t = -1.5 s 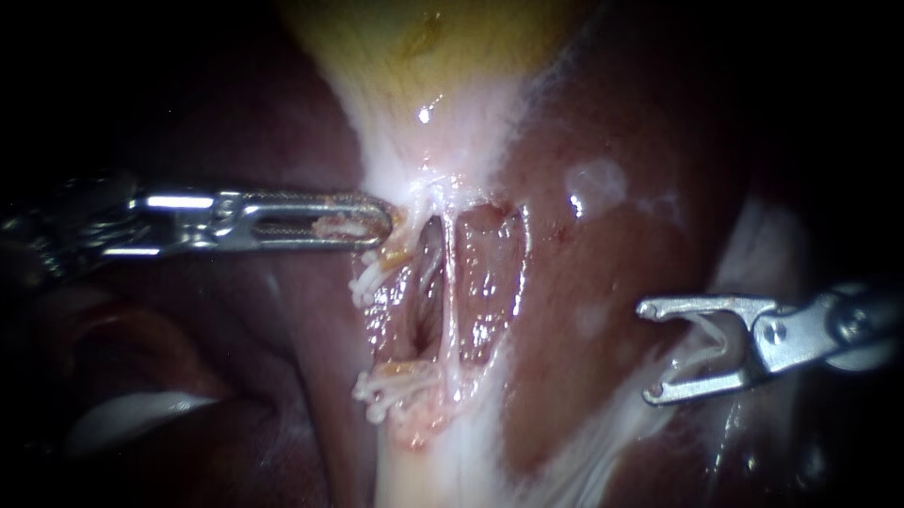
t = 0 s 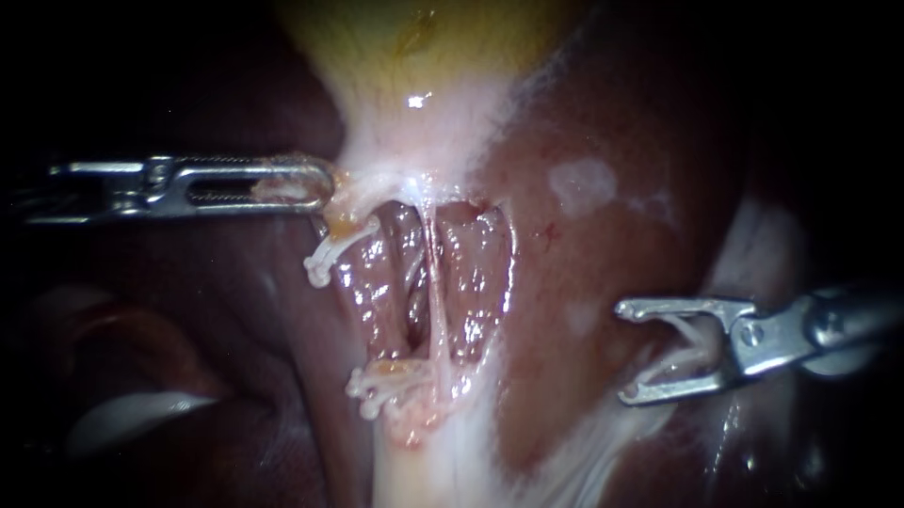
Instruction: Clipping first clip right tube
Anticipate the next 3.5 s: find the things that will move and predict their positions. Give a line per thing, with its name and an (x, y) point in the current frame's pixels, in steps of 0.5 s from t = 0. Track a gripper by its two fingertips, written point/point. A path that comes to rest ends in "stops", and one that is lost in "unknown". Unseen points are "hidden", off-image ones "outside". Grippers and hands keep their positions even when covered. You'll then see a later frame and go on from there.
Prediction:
white surgical clip: (672, 350) (563, 328) (489, 314) (456, 312) (445, 323) (434, 344) stops
right gripper: (616, 308)/(621, 398) (522, 291)/(512, 372) (457, 281)/(440, 355) (425, 284)/(410, 354) (407, 295)/(400, 363) (393, 322)/(391, 385) (391, 334)/(390, 377) (395, 343)/(391, 360)

